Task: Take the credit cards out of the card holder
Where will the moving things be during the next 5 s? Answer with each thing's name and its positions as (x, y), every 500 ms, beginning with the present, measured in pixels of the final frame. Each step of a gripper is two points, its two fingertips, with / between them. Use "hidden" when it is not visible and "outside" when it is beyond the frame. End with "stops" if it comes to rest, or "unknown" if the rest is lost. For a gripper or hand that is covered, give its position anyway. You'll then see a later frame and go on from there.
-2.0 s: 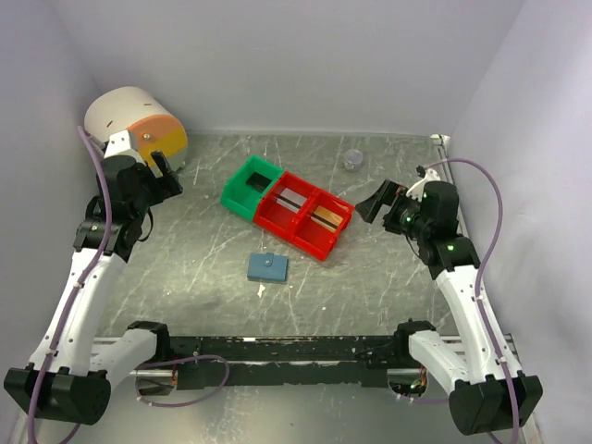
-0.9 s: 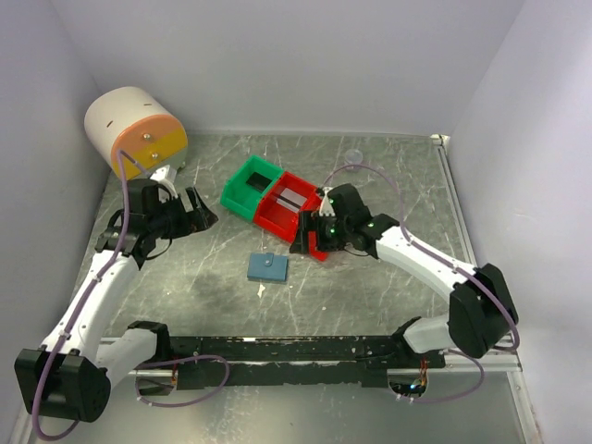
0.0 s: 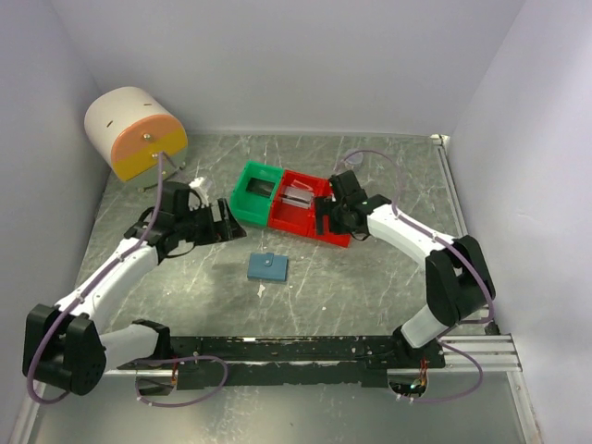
blue card holder: (267, 267) (267, 267) (267, 267) (267, 267) (267, 267) (267, 267) (267, 267) (267, 267) (278, 272) (282, 276) (282, 276)
robot's left gripper: (223, 238)/(245, 234) (249, 263)/(273, 262) (237, 264)/(263, 259) (219, 257)/(245, 248) (220, 258)/(247, 251) (223, 258)/(249, 250) (202, 267)/(224, 251) (198, 272)/(220, 255) (209, 276)/(233, 262) (221, 276)/(245, 264) (223, 274)/(246, 262)
robot's right gripper: (318, 231)/(346, 230) (329, 214)/(355, 213) (294, 243)/(313, 239) (292, 244)/(314, 241) (313, 239)/(336, 235) (316, 234)/(338, 229) (272, 260)/(284, 248) (261, 266)/(270, 256) (275, 265)/(281, 262) (279, 270)/(291, 266) (277, 272)/(286, 266)

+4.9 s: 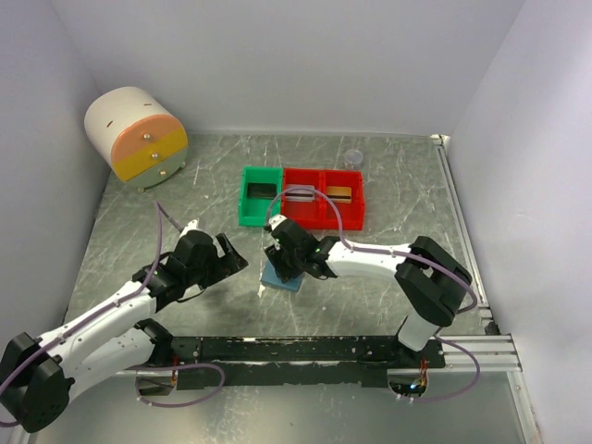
robot's left gripper: (223, 274)/(246, 262) (231, 286)/(253, 274) (257, 294)/(272, 287) (276, 290)/(285, 282) (260, 286)/(271, 276) (267, 281)/(274, 274) (270, 272)/(271, 272) (268, 271)/(271, 269) (268, 271)/(271, 270) (265, 273)/(270, 271) (258, 269)/(274, 264)
robot's right gripper: (277, 275)/(288, 267) (280, 269)/(287, 266) (281, 273)/(286, 272) (286, 276)/(291, 275) (275, 264)/(285, 260) (280, 269)/(292, 264) (289, 263)/(290, 262) (299, 255)/(305, 253) (296, 254)/(303, 251) (299, 255)/(300, 255) (304, 262)/(306, 262)

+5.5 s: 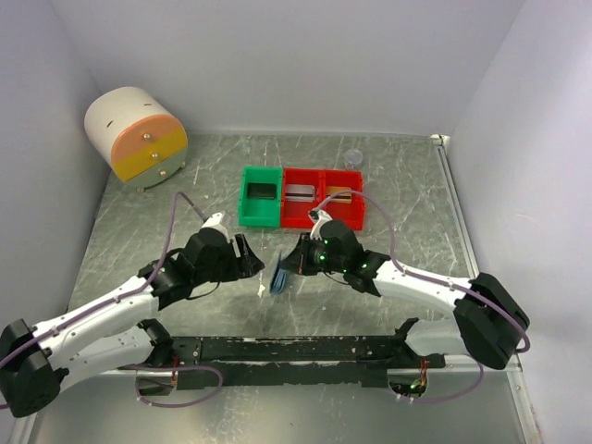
robot's left gripper: (243, 267)/(263, 264) (235, 276)/(253, 270) (248, 281)/(265, 276) (259, 282)/(274, 280) (261, 282)/(276, 279) (261, 279)/(277, 276) (270, 279)/(286, 277) (286, 280)/(299, 279) (285, 282)/(298, 282) (281, 280)/(295, 280) (265, 276)/(283, 277)
robot's right gripper: (281, 265)/(282, 265) (270, 254)/(271, 254) (317, 274)/(318, 275) (320, 279)/(321, 280) (319, 279)/(320, 279) (319, 280)/(320, 280) (318, 280)/(320, 280) (315, 271)/(324, 272) (305, 254)/(309, 254) (303, 275)/(306, 275) (302, 276)/(306, 276)

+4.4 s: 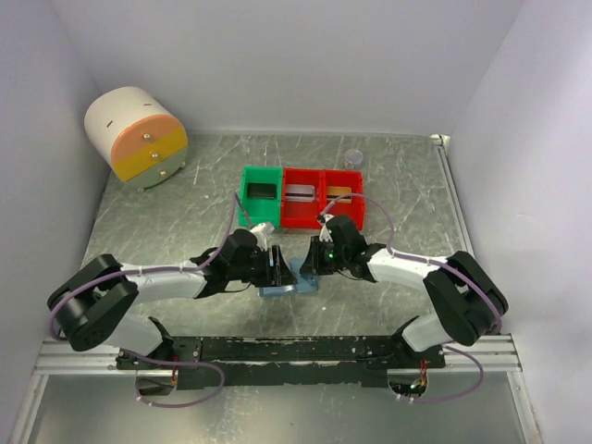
robot's left gripper: (283, 282)/(297, 281) (266, 275)/(284, 276) (268, 276)/(282, 277) (276, 277)/(287, 277) (291, 277)/(296, 277) (291, 285)/(299, 285) (301, 287)/(312, 289) (299, 292)/(310, 294) (297, 293)/(309, 296) (269, 273)/(288, 276) (265, 285)/(273, 285)
robot's right gripper: (300, 271)/(303, 271) (302, 276)/(306, 276) (302, 276)/(305, 276) (301, 276)/(305, 276) (303, 276)/(308, 276) (311, 262)/(317, 262) (300, 266)/(306, 267) (301, 267)/(307, 267) (299, 277)/(303, 277) (301, 279)/(307, 279) (294, 276)/(301, 274)

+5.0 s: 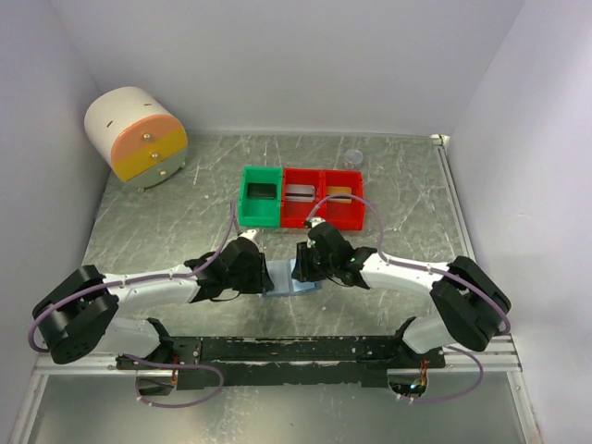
robot's left gripper: (265, 285)/(273, 285) (266, 279)/(272, 278) (235, 283)/(241, 281) (232, 279)/(238, 276) (241, 280)/(249, 278) (272, 278)/(282, 277) (280, 282)/(290, 281) (277, 280)/(288, 277) (288, 282)/(297, 281) (300, 274)/(308, 274) (307, 287)/(315, 287)
robot's right gripper: (293, 275)/(301, 274) (281, 278)/(298, 275) (270, 277)/(293, 271) (266, 276)/(287, 269) (274, 273)/(282, 271) (285, 273)/(292, 274) (285, 274)/(292, 275) (286, 275)/(293, 277) (287, 271)/(296, 275) (296, 250)/(312, 255) (310, 255)/(318, 256)

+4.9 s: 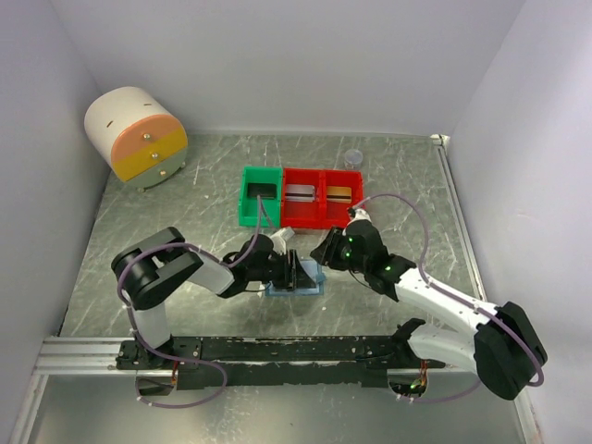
robot's left gripper: (308, 287)/(315, 287) (302, 283)/(312, 285) (271, 267)/(288, 268) (237, 270)/(259, 267) (215, 271)/(237, 265) (215, 273)/(237, 267) (219, 273)/(242, 267) (221, 273)/(243, 267) (221, 273)/(243, 268) (221, 272)/(242, 267) (229, 274)/(250, 271)
robot's right gripper: (312, 253)/(320, 255) (301, 268)/(308, 269) (303, 268)/(311, 268) (294, 264)/(306, 262) (272, 276)/(294, 270) (271, 275)/(289, 270) (270, 275)/(289, 271) (268, 275)/(289, 270) (268, 274)/(288, 270) (269, 275)/(286, 270) (266, 273)/(282, 271)

